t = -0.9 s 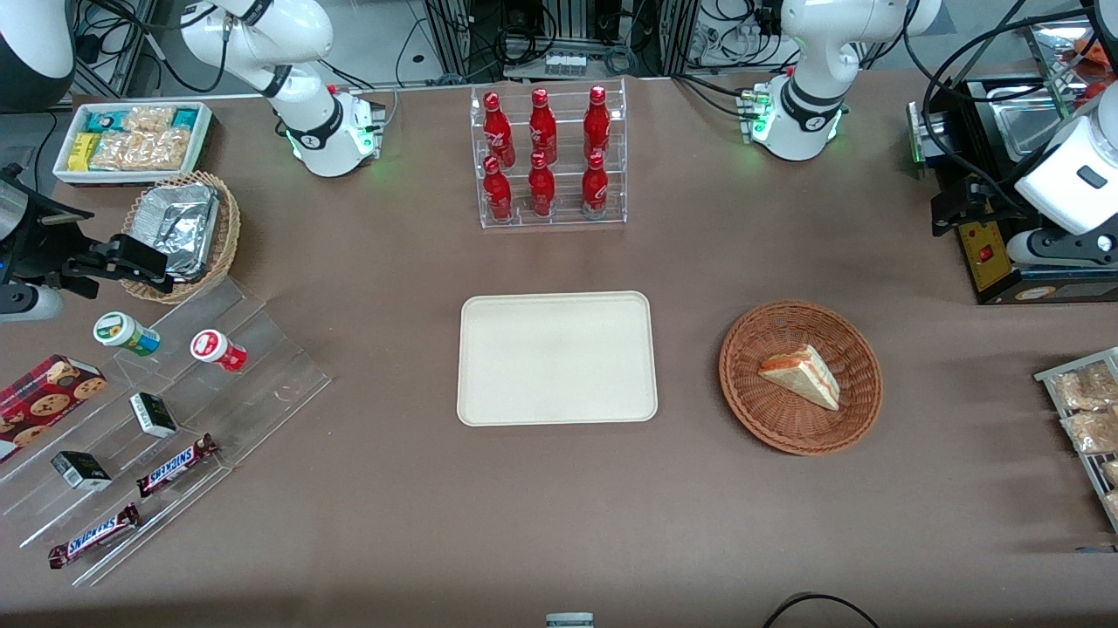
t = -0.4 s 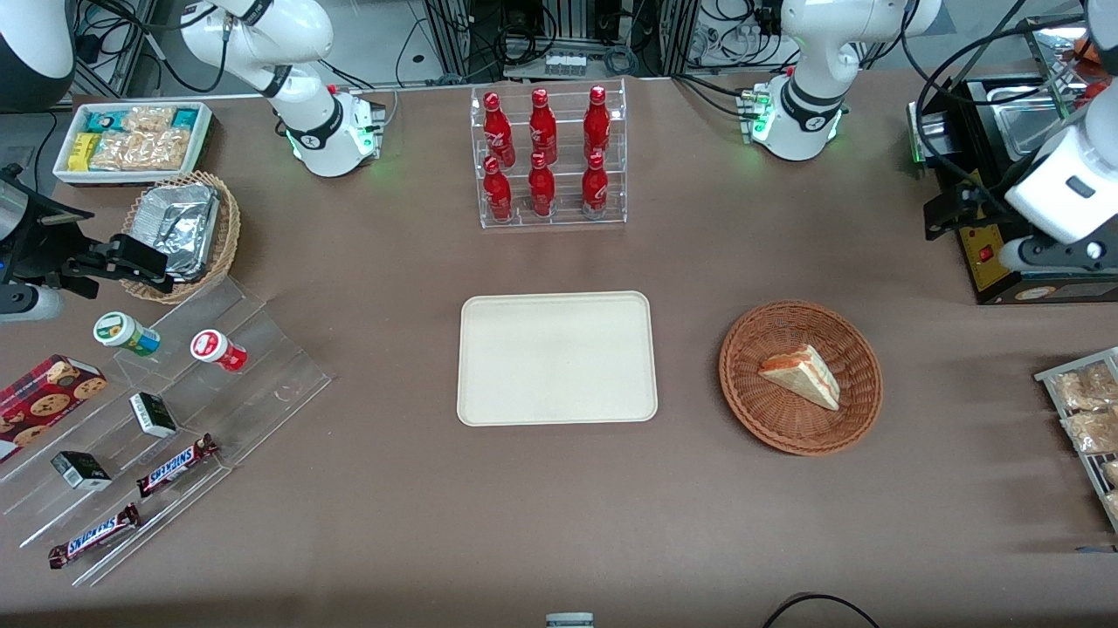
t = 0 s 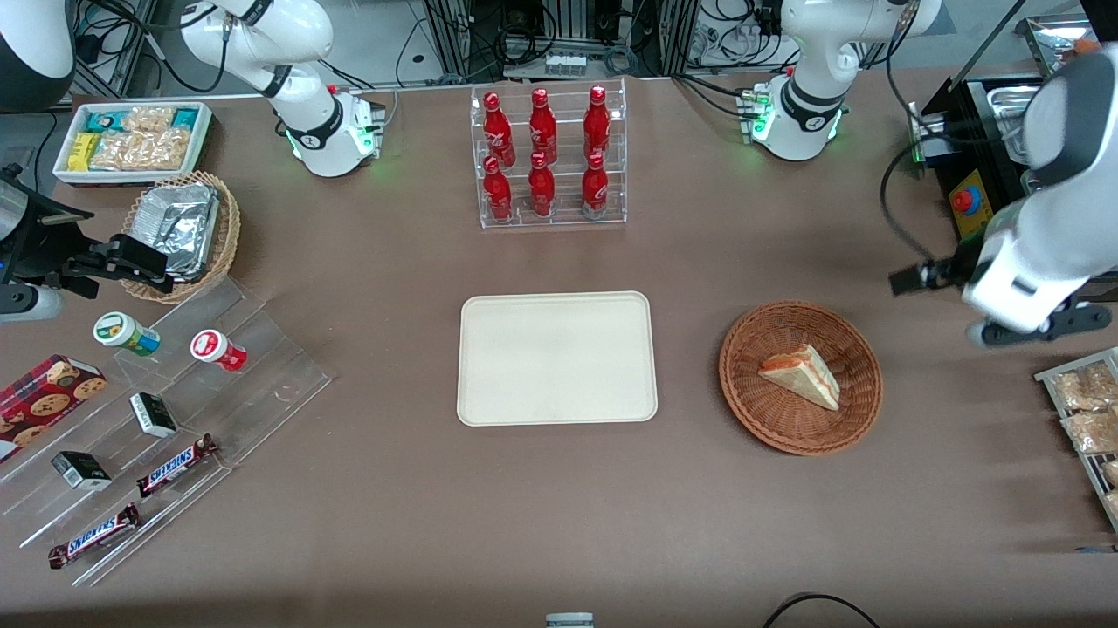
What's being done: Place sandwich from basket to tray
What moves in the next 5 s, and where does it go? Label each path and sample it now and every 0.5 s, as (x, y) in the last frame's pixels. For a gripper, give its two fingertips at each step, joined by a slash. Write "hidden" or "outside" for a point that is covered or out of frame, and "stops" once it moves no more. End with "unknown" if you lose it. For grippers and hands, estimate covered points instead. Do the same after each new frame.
triangular sandwich: (802, 375) (802, 375) (802, 375) (802, 375) (802, 375) (802, 374) (805, 368) (742, 355) (656, 364) (602, 367) (581, 362)
gripper: (900, 286)/(967, 273) (867, 363)/(911, 328) (846, 388)/(869, 345) (809, 385)/(830, 343) (804, 383)/(822, 341) (798, 384)/(812, 350) (804, 369)/(810, 356) (756, 324)/(763, 318) (653, 332)/(661, 329) (591, 340)/(598, 339) (578, 339)/(586, 338)

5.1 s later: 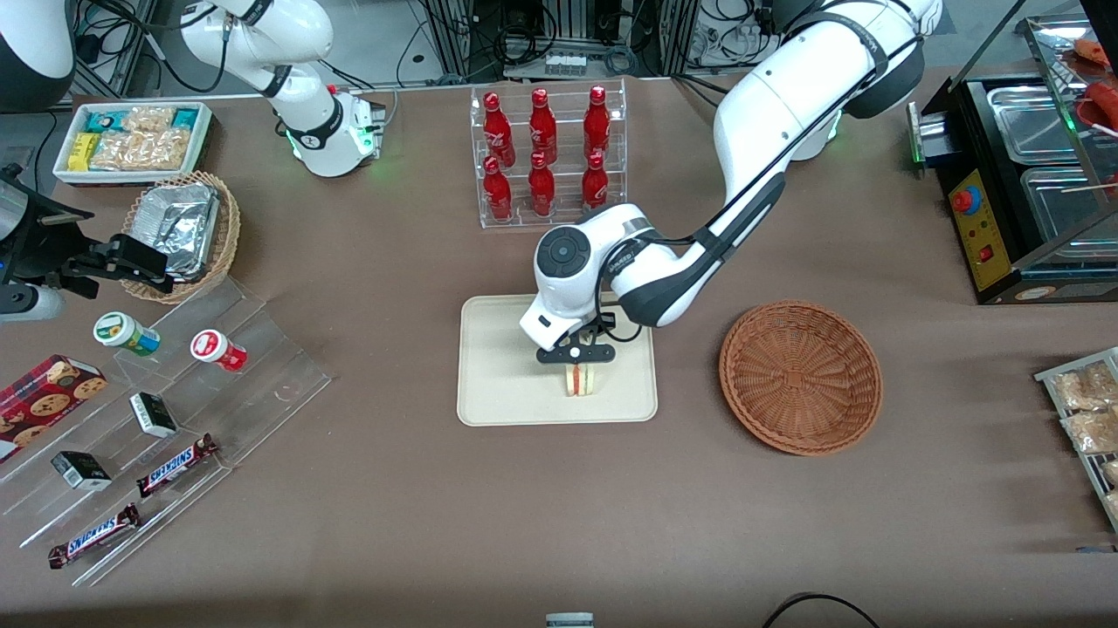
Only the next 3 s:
gripper: (577, 339)/(585, 339) (567, 344)/(597, 342) (611, 353)/(666, 340) (733, 343)/(793, 319) (777, 326)/(841, 300) (906, 299)/(979, 286) (962, 230)/(1039, 234)

